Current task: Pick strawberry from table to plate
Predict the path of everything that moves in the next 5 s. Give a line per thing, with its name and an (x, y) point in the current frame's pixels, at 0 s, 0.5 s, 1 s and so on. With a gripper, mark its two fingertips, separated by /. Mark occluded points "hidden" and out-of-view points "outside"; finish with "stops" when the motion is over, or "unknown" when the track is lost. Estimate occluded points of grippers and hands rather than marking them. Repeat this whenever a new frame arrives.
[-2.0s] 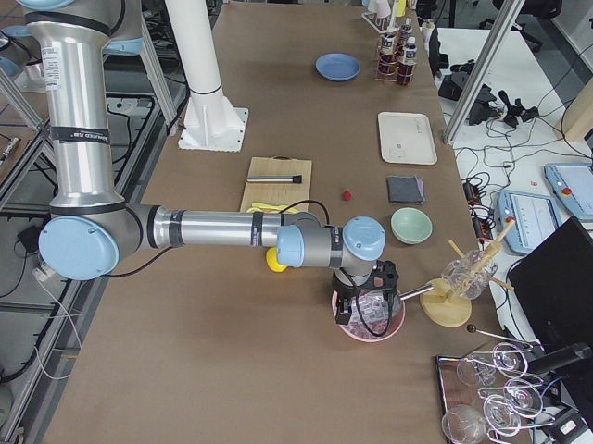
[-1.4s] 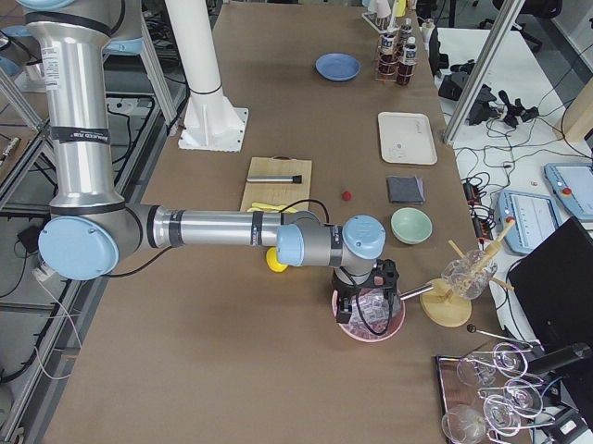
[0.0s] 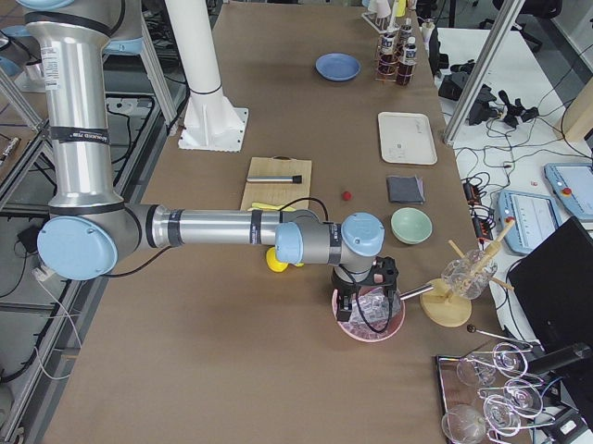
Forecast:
blue plate: (337, 67) (337, 67) (337, 67) (337, 67) (337, 67) (337, 67) (337, 67) (337, 69) (339, 82) (341, 100) (343, 118)
robot's left gripper: outside/(326, 2) outside/(331, 2) outside/(339, 1) (343, 11)/(341, 17) (341, 37)/(340, 42) (341, 47)/(341, 53) (338, 55)/(338, 59) (337, 59)/(337, 60) (342, 59)/(342, 59) (347, 79)/(347, 80) (342, 105)/(342, 105)
robot's right gripper: (341, 283)/(340, 315) (342, 281)/(341, 313) (356, 262)/(361, 292) (360, 231)/(365, 257) (355, 210)/(360, 234) (354, 202)/(358, 227) stops

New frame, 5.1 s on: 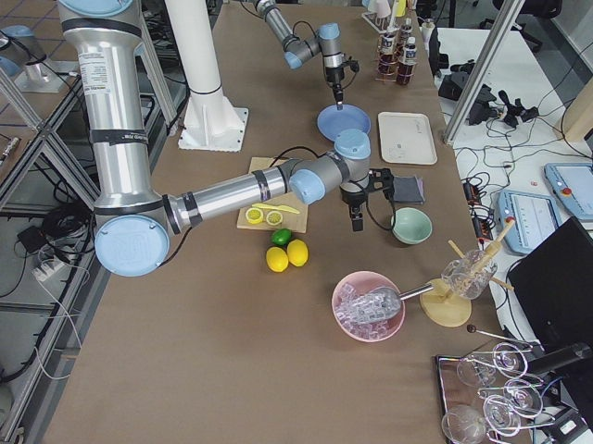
red strawberry: hidden hidden hidden (347, 195) (347, 195) (347, 195) (347, 193) (347, 192) (350, 165) (346, 153) (340, 144)
robot's left gripper: (339, 109)/(339, 109) (334, 114)/(334, 114) (342, 87)/(343, 91) (349, 39)/(348, 45) (350, 13)/(347, 18) (349, 8)/(346, 13) (349, 7)/(347, 11) (349, 5)/(348, 10) outside/(348, 3) outside outside
robot's right gripper: (353, 205)/(357, 229) (352, 204)/(356, 228) (351, 192)/(354, 215) (352, 184)/(353, 204) (348, 184)/(348, 200) (348, 185)/(349, 200) (346, 189)/(347, 201) (347, 187)/(347, 193) (351, 162)/(351, 168) (345, 134)/(344, 140) (340, 127)/(339, 132)

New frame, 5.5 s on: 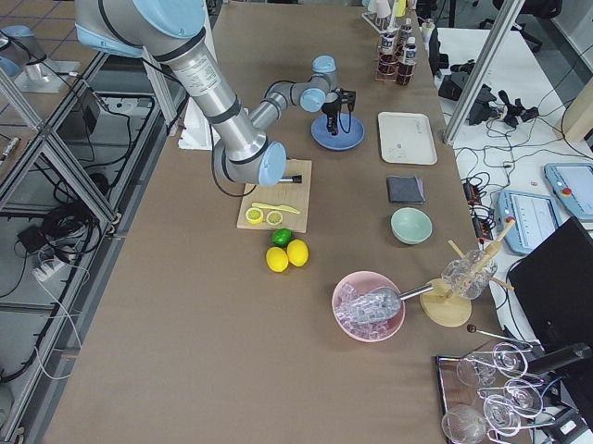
robot's right gripper: (335, 130)/(334, 135) (334, 130)/(333, 136) (334, 130)/(333, 136) (335, 125)/(334, 136) (349, 116)/(347, 132) (377, 138)/(378, 155) (392, 189)/(399, 211) (377, 259)/(388, 287) (354, 298)/(363, 330) (350, 299)/(357, 332) (345, 302)/(351, 335)

